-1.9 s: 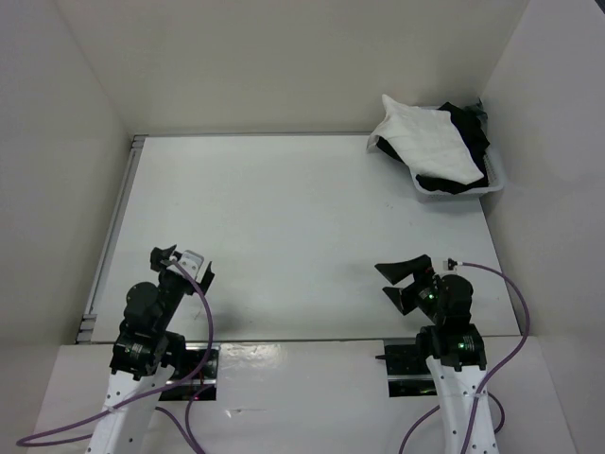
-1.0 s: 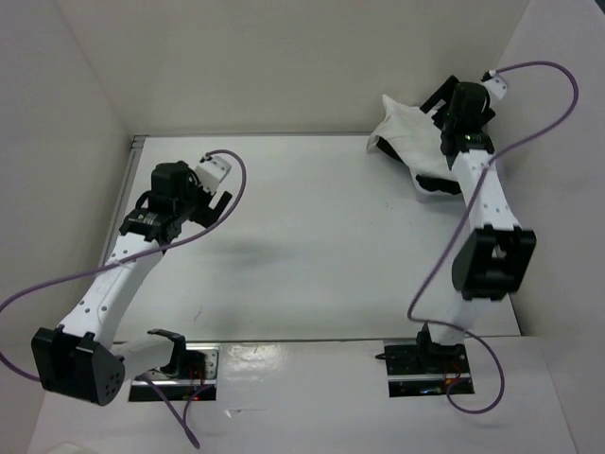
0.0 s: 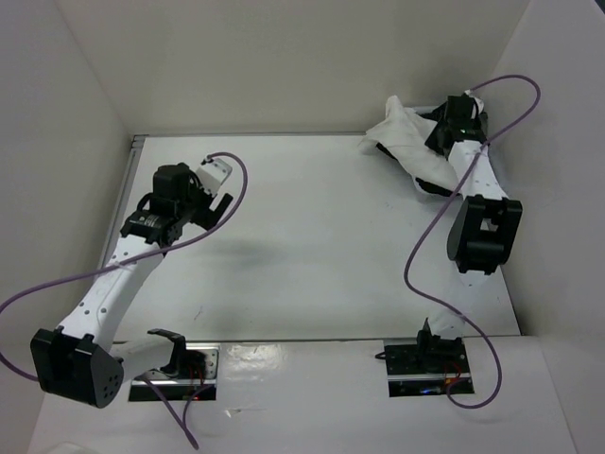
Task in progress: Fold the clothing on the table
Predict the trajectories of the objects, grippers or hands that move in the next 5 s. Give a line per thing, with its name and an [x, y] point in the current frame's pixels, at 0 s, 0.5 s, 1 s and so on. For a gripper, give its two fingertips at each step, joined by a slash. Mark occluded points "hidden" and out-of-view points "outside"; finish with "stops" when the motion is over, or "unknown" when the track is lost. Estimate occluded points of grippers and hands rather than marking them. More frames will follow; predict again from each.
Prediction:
white garment: [417, 144] [321, 105] [284, 191] [260, 248] [259, 248] [258, 248] [257, 248] [254, 246] [255, 244] [254, 209] [273, 236]
robot's left gripper: [188, 191]/[217, 211] [158, 183]/[194, 193] [149, 173]/[185, 186] [190, 196]/[213, 217] [182, 206]/[203, 224] [193, 215]/[195, 216] [194, 168]/[219, 189] [287, 267]/[290, 299] [277, 277]/[278, 280] [249, 191]/[249, 191] [236, 265]/[231, 291]
robot's right gripper: [433, 143]/[433, 143] [311, 59]/[311, 59] [339, 210]/[366, 217] [328, 221]/[352, 230] [330, 226]/[348, 235] [340, 229]/[355, 239] [323, 228]/[335, 237] [329, 232]/[329, 232] [333, 234]/[333, 234] [322, 203]/[322, 203] [348, 260]/[348, 260]

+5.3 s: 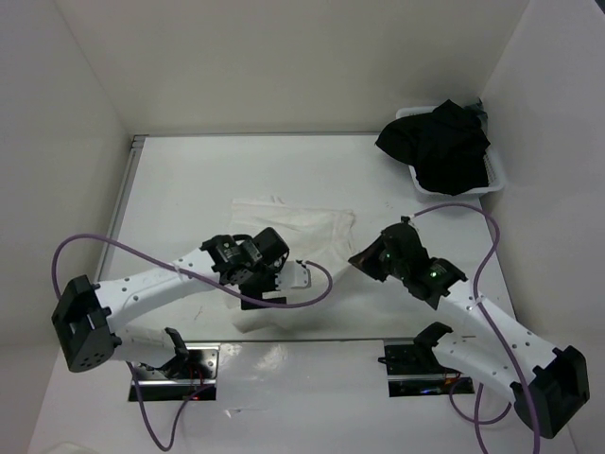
white garment: [286, 256] [283, 256] [276, 221] [256, 192] [284, 222] [298, 237] [298, 239] [298, 240] [299, 232] [305, 221] [308, 213]
robot's left gripper: [257, 269]/[258, 302] [273, 281]/[278, 312] [260, 258]/[260, 258] [227, 171]/[227, 171] [247, 243]/[244, 273] [254, 259]/[251, 293] [255, 275]/[254, 299] [257, 225]/[257, 225] [263, 191]/[263, 191] [281, 173]/[283, 179] [272, 128]/[290, 151]
robot's right gripper: [351, 260]/[351, 260] [341, 238]/[341, 238] [337, 221]/[337, 221] [325, 191]/[325, 191] [345, 249]/[345, 249] [354, 264]/[354, 264] [359, 272]/[359, 272] [353, 242]/[353, 242] [350, 229]/[350, 229] [356, 220]/[362, 225] [366, 193]/[384, 208]

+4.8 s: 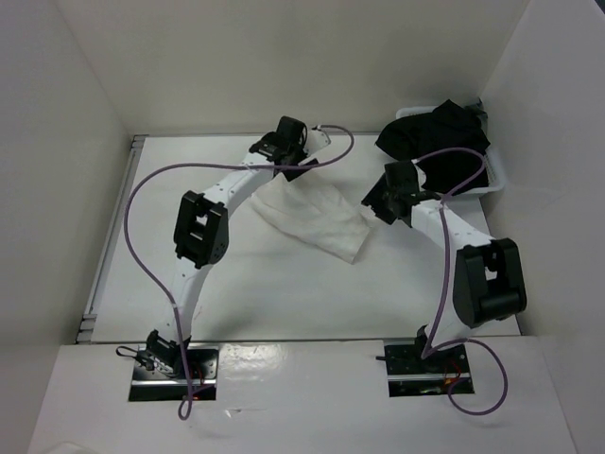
white garment: [311, 217] [305, 207] [302, 204] [302, 203] [302, 201] [302, 201] [304, 201] [306, 203] [310, 219] [313, 241] [313, 242]
robot's left gripper: [278, 145]/[292, 169] [232, 102]/[256, 122] [255, 162]/[273, 178] [256, 176]/[266, 185] [259, 130]/[274, 143] [212, 222]/[231, 251] [230, 215]/[254, 238] [212, 204]/[241, 222] [207, 204]/[237, 222] [232, 213]/[256, 235] [260, 217]/[279, 240]
robot's right gripper: [364, 202]/[377, 213] [346, 206]/[348, 207] [342, 229]/[342, 229] [346, 224]/[346, 224] [348, 218]/[348, 218] [349, 220]/[349, 220] [339, 194]/[353, 201] [281, 200]/[292, 202] [287, 232]/[293, 232] [296, 221]/[316, 226] [370, 228]/[388, 250]

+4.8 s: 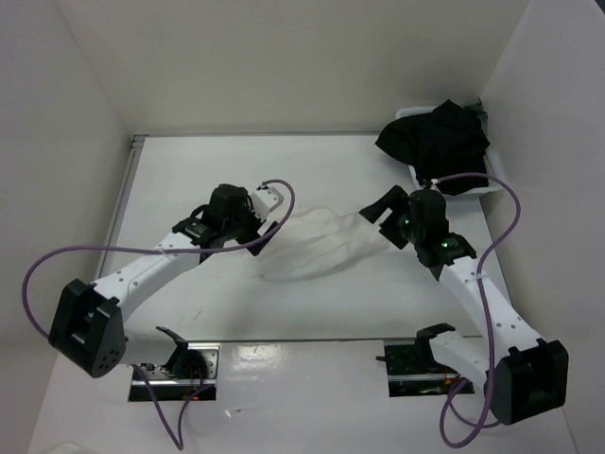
white garment: [313, 242] [313, 242] [308, 241] [303, 235] [294, 237] [289, 246] [296, 248] [306, 249] [307, 251] [302, 255] [297, 259]
robot's left gripper: [248, 217]/[269, 240] [263, 217]/[281, 240] [259, 222]/[276, 245] [257, 222]/[274, 245] [263, 211]/[281, 234] [293, 221]/[307, 244] [304, 240]/[317, 260] [249, 211]/[268, 229] [258, 239]/[271, 251] [267, 239]/[275, 246] [254, 234]/[266, 242]
robot's right gripper: [361, 212]/[379, 229] [376, 234]/[391, 258] [362, 225]/[370, 241] [361, 232]/[361, 232] [333, 223]/[333, 223] [339, 232]/[339, 232] [346, 234]/[346, 234] [360, 217]/[360, 217] [322, 235]/[322, 235] [272, 255]/[272, 255] [251, 283]/[271, 266]

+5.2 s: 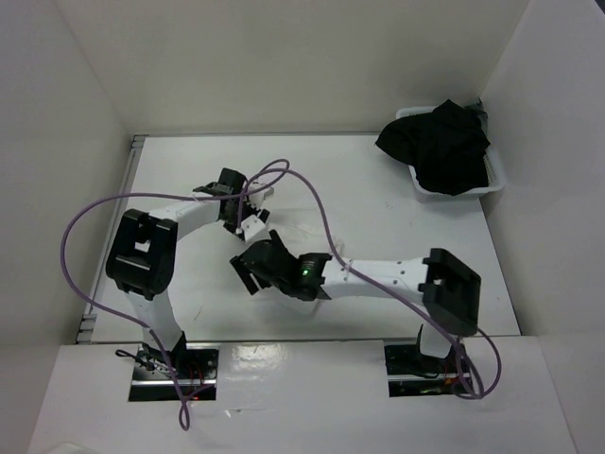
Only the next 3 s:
robot's left gripper: [245, 234]/[260, 243] [224, 212]/[246, 225] [250, 224]/[269, 238] [251, 249]/[270, 263] [251, 250]/[271, 263] [219, 196]/[248, 208] [135, 211]/[171, 210]
robot's right gripper: [246, 275]/[269, 258] [301, 261]/[301, 261] [297, 242]/[297, 242] [300, 229]/[300, 229] [311, 280]/[311, 280] [334, 228]/[364, 231] [386, 212]/[413, 223]

